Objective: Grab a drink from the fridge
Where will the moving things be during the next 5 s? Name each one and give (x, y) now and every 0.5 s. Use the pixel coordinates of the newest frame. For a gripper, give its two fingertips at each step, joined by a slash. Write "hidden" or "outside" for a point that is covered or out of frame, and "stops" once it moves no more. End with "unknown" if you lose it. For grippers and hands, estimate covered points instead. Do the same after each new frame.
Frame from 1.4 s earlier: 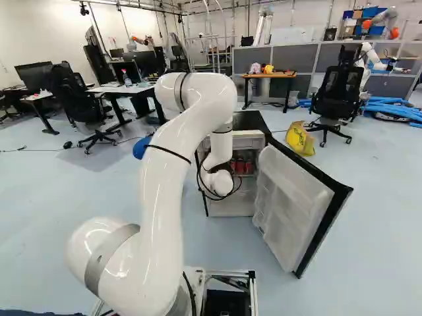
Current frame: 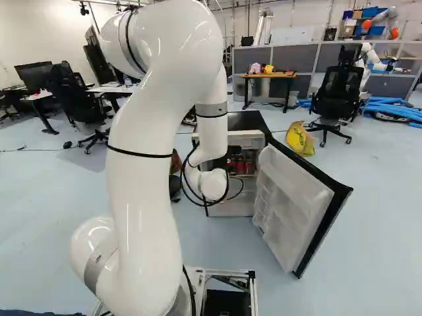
red soda can: (231, 164) (231, 161) (231, 157) (229, 151) (227, 144) (225, 137) (225, 131) (225, 125) (226, 121) stops
black gripper with orange fingertips: (224, 163)/(236, 163) (224, 160)/(237, 160) (224, 156)/(237, 157) (223, 151)/(237, 151) (221, 144)/(234, 144) (218, 136)/(232, 137) (218, 130)/(232, 130) (219, 124)/(232, 124) (220, 120)/(233, 120) (222, 118)/(234, 118) (223, 118)/(235, 118)

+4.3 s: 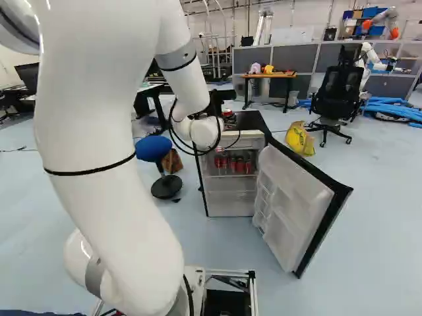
black gripper with orange fingertips: (221, 118)/(233, 118) (223, 118)/(235, 118) (223, 118)/(235, 118) (224, 118)/(235, 118) (219, 119)/(240, 120) (217, 121)/(244, 122) (220, 124)/(249, 125) (226, 129)/(257, 130) (233, 134)/(265, 138) (241, 139)/(273, 146) (247, 144)/(280, 153)

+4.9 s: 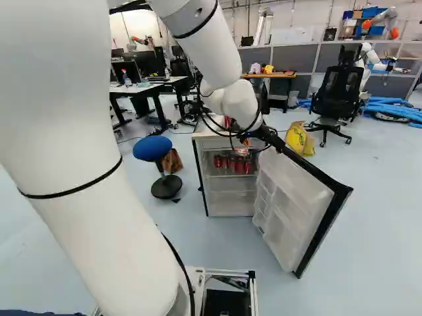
black gripper with orange fingertips: (246, 144)/(279, 152) (253, 145)/(286, 155) (260, 145)/(293, 158) (268, 145)/(302, 159) (278, 143)/(311, 158) (288, 141)/(320, 157) (295, 141)/(327, 159) (302, 142)/(332, 161) (302, 146)/(332, 165) (301, 152)/(329, 172) (300, 155)/(328, 176)

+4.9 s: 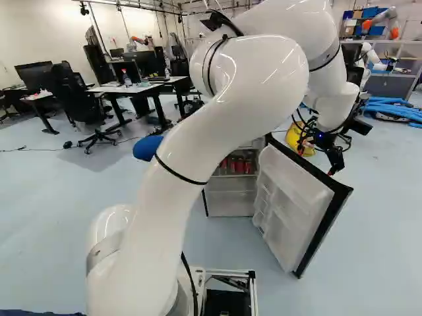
black mini fridge door: (295, 203) (295, 203) (293, 204) (285, 206) (273, 206) (262, 206) (252, 205) (245, 202) (240, 199) (235, 196) (233, 192)
black gripper with orange fingertips: (300, 155)/(328, 175) (299, 156)/(327, 178) (297, 158)/(325, 181) (292, 161)/(319, 184) (284, 163)/(310, 186) (276, 165)/(302, 189) (267, 167)/(293, 190) (256, 167)/(281, 189) (247, 166)/(272, 186) (239, 165)/(264, 181) (231, 161)/(256, 176)

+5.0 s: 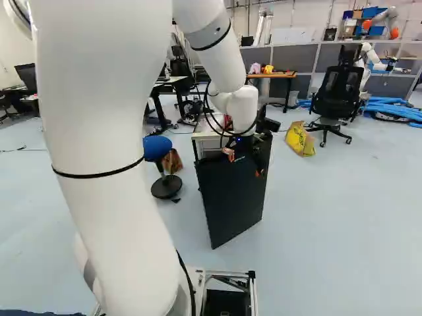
black mini fridge door: (233, 192) (231, 188) (231, 185) (231, 182) (231, 180) (231, 179) stops
black gripper with orange fingertips: (231, 161)/(256, 176) (223, 159)/(249, 172) (215, 157)/(241, 167) (208, 155)/(235, 162) (203, 154)/(230, 157) (202, 152)/(228, 153) (201, 150)/(228, 151) (202, 149)/(228, 150) stops

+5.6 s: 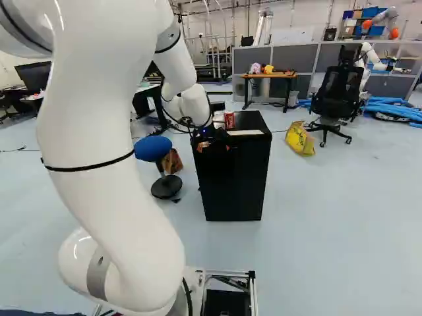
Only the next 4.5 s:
black gripper with orange fingertips: (200, 151)/(228, 149) (199, 145)/(228, 143) (202, 134)/(230, 132) (206, 124)/(233, 123) (211, 119)/(237, 119) (214, 117)/(240, 117) (216, 116)/(241, 117) (218, 115)/(241, 116) (221, 116)/(238, 116) (224, 117)/(235, 117)

